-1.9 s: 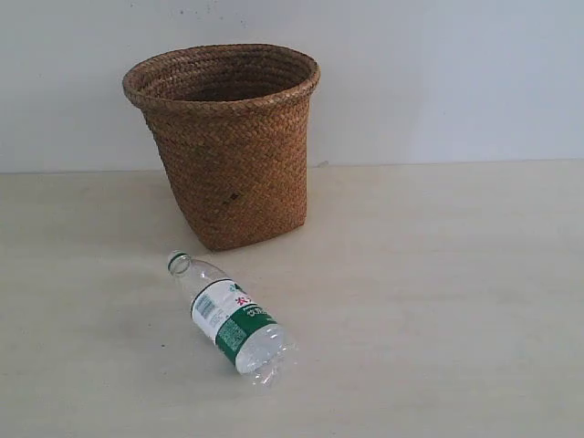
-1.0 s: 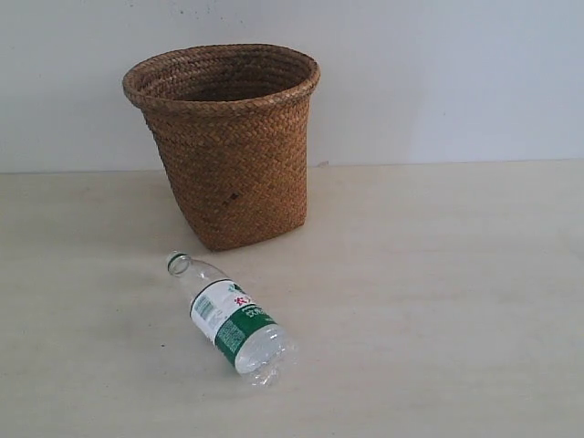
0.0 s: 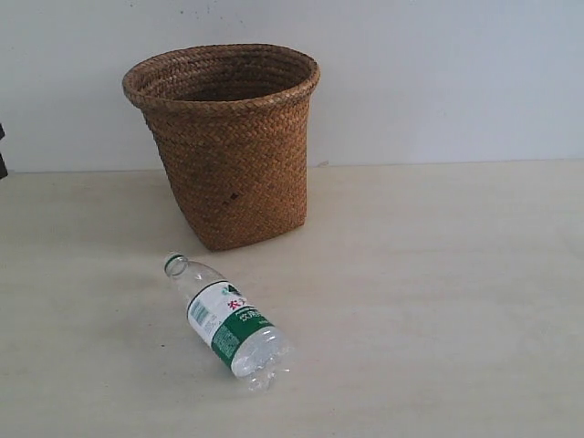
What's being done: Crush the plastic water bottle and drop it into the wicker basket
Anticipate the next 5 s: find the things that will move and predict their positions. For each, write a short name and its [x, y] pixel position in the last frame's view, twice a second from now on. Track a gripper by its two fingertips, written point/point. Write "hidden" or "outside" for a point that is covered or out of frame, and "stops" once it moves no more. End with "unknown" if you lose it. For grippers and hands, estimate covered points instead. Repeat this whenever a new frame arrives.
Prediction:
robot's left gripper: outside [1, 95]/[5, 97] [72, 76]/[75, 79] [97, 104]/[100, 106] outside [3, 147]/[5, 150] [137, 208]/[137, 212] [167, 237]/[158, 273] [163, 248]/[146, 289] [169, 244]/[153, 281] [183, 254]/[166, 287]

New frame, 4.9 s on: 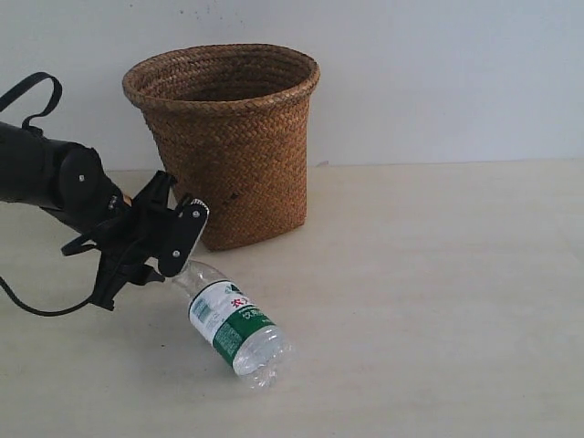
clear plastic water bottle: [230, 321] [236, 316] [241, 297] [237, 297] [224, 344] [210, 368] [194, 389] [200, 405] [196, 416] stops
robot's left gripper: [178, 248]/[161, 282] [192, 251]/[175, 285] [189, 267]/[176, 292] [123, 311]/[126, 337] [90, 406]/outside [87, 406]/outside [53, 418]/outside [70, 422]/outside stops
robot's right gripper: outside outside outside outside outside [463, 312]/[463, 312] [291, 259]/[291, 259] [266, 255]/[266, 255] [272, 372]/[272, 372] [242, 368]/[242, 368] [234, 395]/[234, 395]

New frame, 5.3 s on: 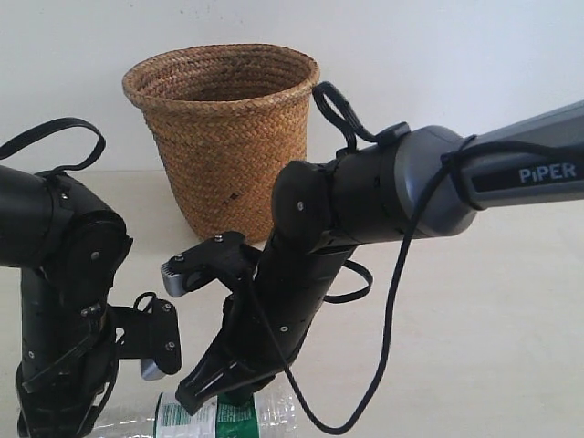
clear plastic water bottle: [195, 422] [186, 433] [186, 434] [194, 425] [197, 421] [197, 421] [193, 416] [196, 419] [218, 361] [240, 304] [251, 277]
robot's left gripper: [65, 424]/outside [56, 432]/outside [56, 432]/outside [61, 432]/outside [67, 428]/outside [67, 428]/outside [65, 425]/outside [66, 426]/outside [56, 433]/outside outside outside
robot's right gripper: [230, 409]/[230, 409] [215, 425]/[215, 425] [217, 433]/[217, 433] [220, 429]/[220, 429] [217, 424]/[217, 424] [222, 414]/[222, 414] [226, 431]/[226, 431] [215, 414]/[215, 414] outside outside [256, 358]/[256, 358]

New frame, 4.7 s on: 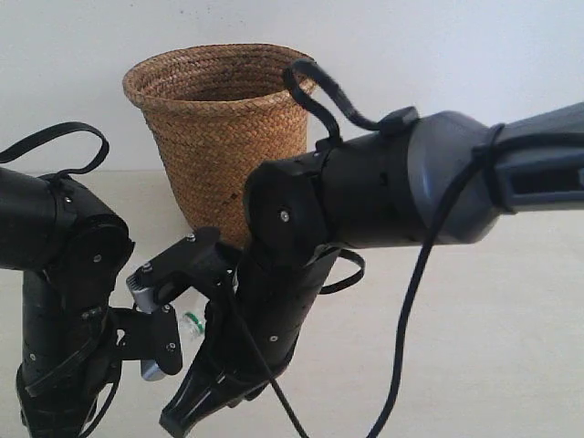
clear plastic water bottle: [248, 281] [252, 274] [257, 267] [260, 264] [262, 264] [263, 267] [262, 264] [262, 265] [263, 266] [263, 271] [271, 302]
robot's left gripper: outside [74, 426]/[74, 431] [122, 273]/[123, 277] [144, 251]/[164, 295] [160, 280]/[183, 321] [159, 284]/[180, 323] [169, 278]/[190, 316] [180, 301]/[200, 338] [182, 303]/[199, 333] [188, 315]/[202, 339] [155, 349]/[159, 378]
robot's right gripper: [221, 402]/[221, 402] [269, 317]/[269, 317] [431, 194]/[431, 194] outside outside outside outside outside outside outside outside

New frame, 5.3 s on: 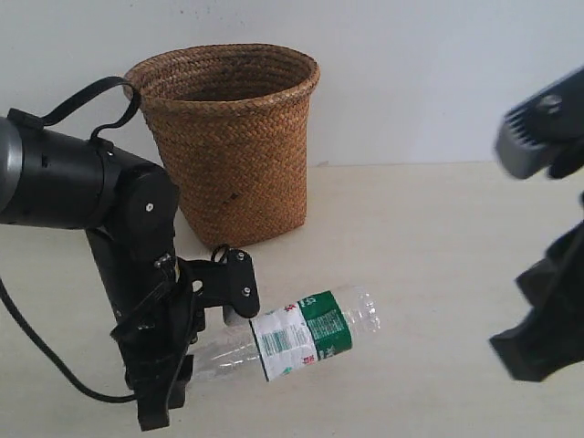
clear plastic water bottle: [286, 339] [259, 400] [253, 391] [254, 389] [254, 390] [253, 390] [252, 390] [252, 392] [254, 395] [255, 399] [256, 407]
robot's left gripper: [177, 378]/[176, 411] [144, 432]/outside [131, 422]/outside [131, 422]/outside [133, 420]/outside [131, 422]/outside [130, 423]/outside [131, 423]/outside [132, 423]/outside stops
robot's right gripper: [528, 294]/[528, 294] [356, 345]/[356, 345] [278, 360]/[278, 360] [308, 328]/[308, 328] [283, 357]/[283, 357] [276, 358]/[276, 358] [272, 365]/[272, 365] [276, 373]/[276, 373] [281, 380]/[281, 380] [284, 390]/[284, 390] [291, 421]/[291, 421]

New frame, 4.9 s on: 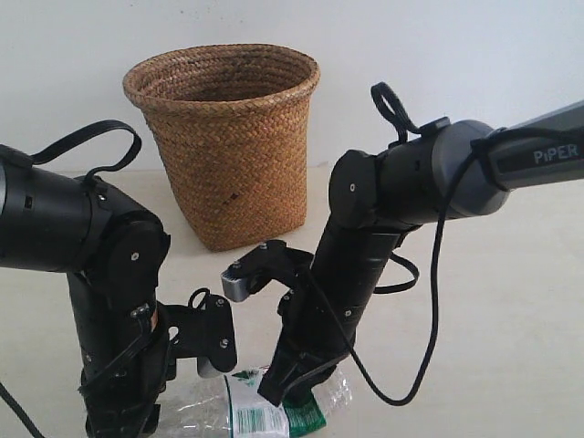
clear plastic water bottle: [255, 406] [256, 411] [259, 400] [259, 397] [259, 395] [258, 393] [213, 281] [157, 141] [123, 58] hidden [251, 58]
robot's left gripper: [136, 422]/outside [136, 421]/outside [137, 420]/outside [137, 420]/outside [137, 419]/outside [138, 417]/outside [119, 326]/[118, 363] [45, 148]/[54, 185] [0, 118]/[13, 155] [79, 138]/[90, 172] outside
robot's right gripper: [289, 411]/[289, 411] [291, 426]/[291, 426] [298, 358]/[298, 358] [349, 190]/[349, 190] outside outside outside outside outside outside outside

